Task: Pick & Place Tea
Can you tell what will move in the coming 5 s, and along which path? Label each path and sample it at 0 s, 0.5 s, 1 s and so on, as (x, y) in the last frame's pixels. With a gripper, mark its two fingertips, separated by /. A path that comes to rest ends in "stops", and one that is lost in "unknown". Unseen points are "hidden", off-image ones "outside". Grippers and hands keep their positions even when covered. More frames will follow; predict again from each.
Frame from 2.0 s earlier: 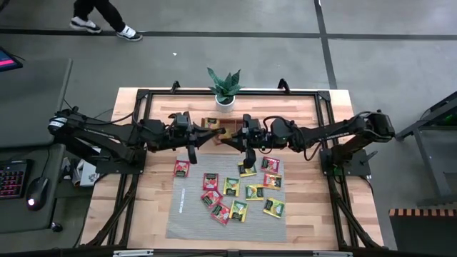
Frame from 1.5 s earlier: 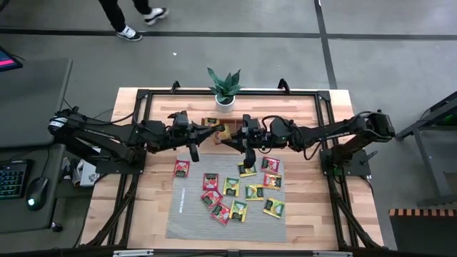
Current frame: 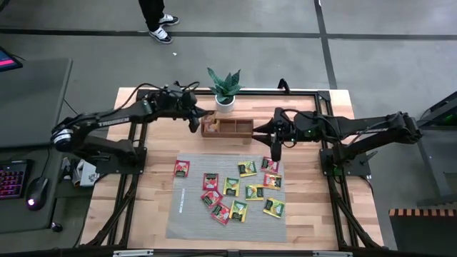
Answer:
robot's left gripper: (208, 112)/(208, 112) (215, 116)/(215, 116) (213, 115)/(213, 115) (213, 117)/(213, 117) (211, 118)/(211, 118) (211, 117)/(211, 117) (211, 117)/(212, 117) (210, 115)/(213, 119) (209, 110)/(212, 114) (210, 116)/(212, 119) (201, 131)/(203, 135)
robot's right gripper: (251, 136)/(253, 131) (252, 131)/(254, 126) (252, 133)/(254, 128) (252, 135)/(254, 130) (252, 136)/(254, 130) (252, 136)/(254, 130) (252, 136)/(254, 130) (252, 136)/(254, 130) (255, 140)/(256, 135) (253, 150)/(254, 146) (251, 153)/(252, 148)

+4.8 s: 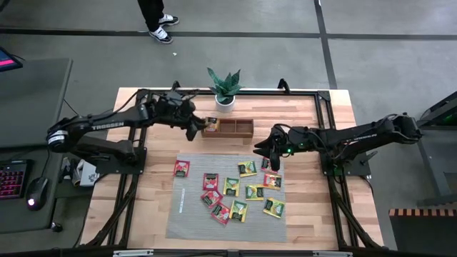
robot's left gripper: (206, 124)/(207, 127) (194, 133)/(196, 137) (173, 138)/(176, 142) (171, 146)/(173, 149) (170, 146)/(173, 149) (170, 146)/(173, 149) (170, 146)/(173, 149) (170, 146)/(173, 149) (165, 151)/(167, 153) (168, 146)/(171, 146) (169, 165)/(173, 164)
robot's right gripper: (253, 151)/(254, 147) (233, 158)/(233, 153) (206, 159)/(206, 156) (191, 161)/(191, 161) (184, 167)/(184, 167) (184, 163)/(184, 163) (184, 162)/(184, 162) (186, 164)/(186, 164) (190, 166)/(190, 166) stops

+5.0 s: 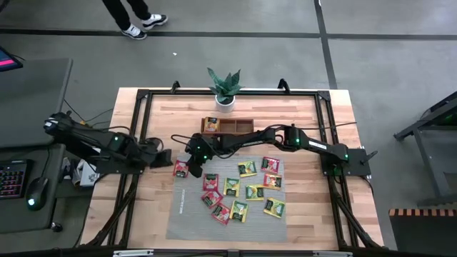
red tea bag: (181, 169) (181, 170) (181, 171) (181, 171) (181, 171) (182, 172) (182, 172) (183, 172) (184, 174) (186, 178) (190, 179)
robot's left gripper: (169, 165)/(173, 164) (169, 171)/(173, 170) (169, 172)/(173, 171) (173, 174)/(177, 173) (175, 178)/(179, 176) (178, 176)/(178, 176) (177, 176)/(177, 176) (179, 175)/(179, 175) (179, 177)/(179, 177) (178, 181)/(178, 181) (180, 181)/(180, 181)
robot's right gripper: (189, 166)/(189, 166) (189, 168)/(189, 168) (189, 168)/(189, 168) (189, 168)/(189, 168) (189, 168)/(189, 168) (188, 168)/(188, 168) (188, 169)/(188, 169) (190, 169)/(190, 169) (195, 166)/(195, 166) (198, 165)/(198, 165) (200, 174)/(200, 174)

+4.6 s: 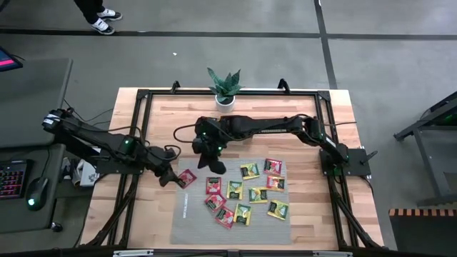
red tea bag: (186, 178) (190, 179) (194, 176) (196, 171) (196, 169) (196, 168) (196, 168) (196, 167) (196, 166) (199, 166) (199, 143)
robot's left gripper: (179, 181)/(179, 181) (181, 180)/(181, 180) (187, 175)/(187, 175) (188, 171)/(188, 171) (190, 169)/(190, 169) (190, 168)/(190, 168) (190, 167)/(190, 167) (190, 166)/(190, 166) (189, 165)/(189, 165) (187, 152)/(190, 157) (177, 131)/(182, 136)
robot's right gripper: (199, 168)/(199, 168) (201, 175)/(200, 174) (199, 172)/(197, 165) (198, 174)/(196, 167) (199, 172)/(197, 167) (201, 170)/(199, 164) (203, 169)/(202, 163) (203, 166)/(203, 166) (202, 163)/(202, 163) (205, 163)/(205, 163) (206, 145)/(206, 145)

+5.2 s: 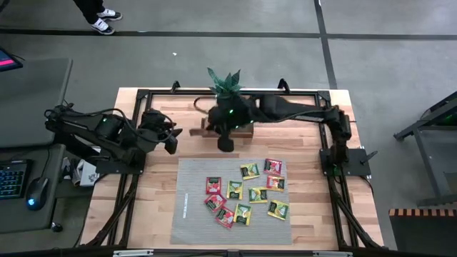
red tea bag: (199, 132) (206, 108) (211, 104) (232, 115) (233, 122) (233, 127) (233, 128) (233, 130) (232, 131) (230, 124) (231, 119)
robot's left gripper: (177, 123)/(183, 128) (178, 119)/(184, 124) (180, 114)/(187, 119) (206, 112)/(210, 118) (220, 115)/(221, 123) (226, 121)/(225, 129) (231, 118)/(231, 125) (231, 122)/(231, 122) (231, 124)/(231, 124) (231, 118)/(231, 118) (235, 113)/(235, 113)
robot's right gripper: (208, 129)/(208, 129) (217, 106)/(217, 106) (226, 105)/(226, 105) (245, 120)/(245, 120) (245, 128)/(245, 128) (243, 131)/(243, 131) (243, 132)/(243, 132) (242, 134)/(242, 134) (241, 136)/(241, 134) (253, 131)/(253, 123) (265, 125)/(266, 117)

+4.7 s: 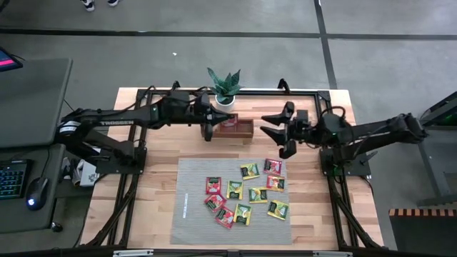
robot's left gripper: (231, 115)/(231, 115) (237, 115)/(237, 115) (238, 113)/(238, 113) (233, 115)/(233, 115) (230, 114)/(230, 114) (230, 117)/(230, 117) (230, 116)/(230, 117) (230, 114)/(232, 117) (229, 117)/(229, 117) (219, 142)/(219, 142) (213, 168)/(213, 168)
robot's right gripper: (260, 128)/(261, 119) (265, 126)/(265, 118) (264, 126)/(265, 118) (264, 126)/(265, 118) (264, 125)/(265, 117) (264, 125)/(265, 117) (264, 125)/(265, 117) (264, 125)/(265, 118) (263, 129)/(264, 121) (247, 146)/(247, 140) (245, 156)/(244, 153)

